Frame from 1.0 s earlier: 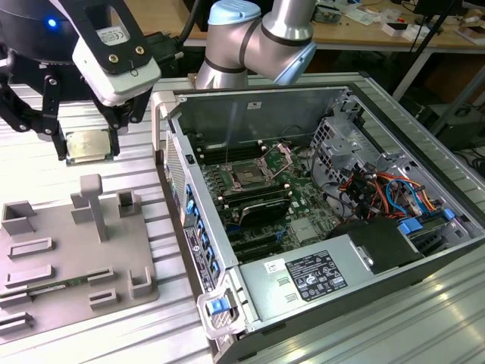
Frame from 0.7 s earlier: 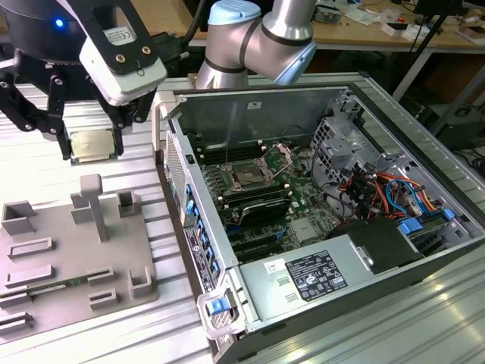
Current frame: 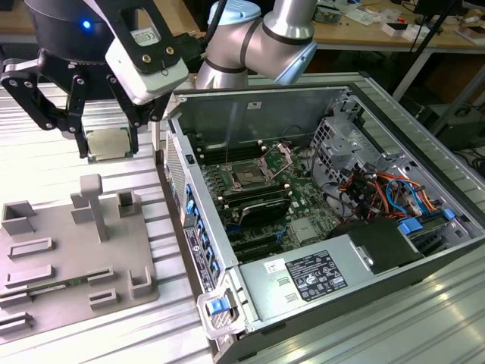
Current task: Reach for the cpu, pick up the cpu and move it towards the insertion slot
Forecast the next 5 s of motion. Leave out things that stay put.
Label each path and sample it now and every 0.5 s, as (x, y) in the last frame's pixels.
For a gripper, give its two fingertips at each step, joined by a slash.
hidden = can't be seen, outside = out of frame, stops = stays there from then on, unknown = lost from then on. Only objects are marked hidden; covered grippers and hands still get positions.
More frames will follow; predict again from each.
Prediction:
silver square CPU: (108, 145) (118, 144) (127, 143) (136, 142) (144, 142) (151, 141) (158, 140) (164, 140) (171, 139) (178, 138) (189, 137)
gripper: (136, 157)/(94, 163) (146, 156)/(105, 161) (152, 155)/(112, 160) (158, 155)/(119, 159) (165, 154)/(126, 159) (174, 153)/(136, 157) (179, 152)/(142, 157) (185, 152)/(149, 156) (191, 151)/(155, 156) (197, 150)/(162, 155) (207, 150)/(173, 154)

